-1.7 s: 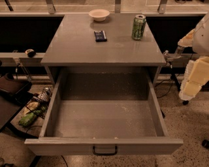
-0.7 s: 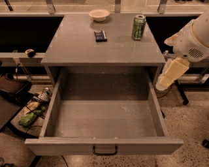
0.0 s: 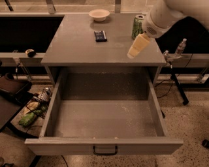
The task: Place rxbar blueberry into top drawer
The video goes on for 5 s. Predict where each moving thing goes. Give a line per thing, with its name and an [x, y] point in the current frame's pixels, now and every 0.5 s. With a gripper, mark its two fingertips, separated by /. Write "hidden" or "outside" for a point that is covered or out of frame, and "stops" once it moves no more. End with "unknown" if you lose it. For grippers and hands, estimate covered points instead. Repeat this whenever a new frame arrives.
green soda can: [138, 27] [138, 27] [138, 27] [139, 27] [139, 27] [140, 26] [137, 25] [126, 26] [117, 28] stops
robot gripper: [130, 56]/[144, 27] [123, 49]/[140, 24] [117, 42]/[136, 21] [113, 38]/[135, 21] [111, 33]/[136, 22] [109, 31]/[135, 20] [107, 29]/[131, 18] [105, 24]/[126, 13] [103, 22]/[123, 11] [100, 23]/[121, 12] [98, 23]/[119, 13]

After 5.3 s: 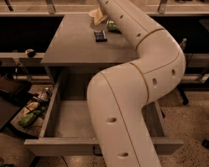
robot gripper: [96, 24]/[117, 14] [94, 26]/[117, 18] [95, 30]/[118, 23] [95, 32]/[118, 25] [94, 35]/[117, 28] [92, 37]/[115, 31] [89, 38]/[112, 32] [88, 38]/[110, 32] [89, 38]/[108, 33] [91, 38]/[107, 33] [92, 38]/[106, 34]

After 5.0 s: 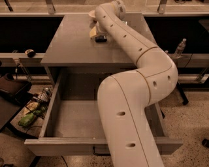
dark blue rxbar blueberry: [101, 36] [101, 36] [102, 36] [103, 33] [110, 25] [120, 21] [132, 28] [138, 40] [137, 59] [131, 81] [128, 98]
robot gripper: [92, 38]/[106, 34] [94, 37]/[106, 34] [96, 36]/[106, 35] [97, 33]/[108, 32] [104, 25]/[116, 23] [113, 23]/[127, 19] [124, 30]/[139, 25] [130, 39]/[142, 33] [129, 58]/[138, 52] [124, 81]/[131, 75] [120, 98]/[128, 92]

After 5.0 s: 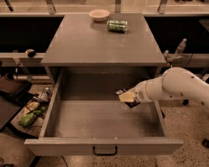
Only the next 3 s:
dark blue rxbar blueberry: [128, 98] [126, 108] [126, 111] [125, 112] [125, 113] [125, 115] [125, 116]
robot gripper: [120, 98]/[128, 92] [119, 108]/[126, 102] [120, 111]/[126, 105] [118, 112]/[126, 105] [116, 113]/[127, 103] [114, 114]/[127, 100] [111, 115]/[128, 97]

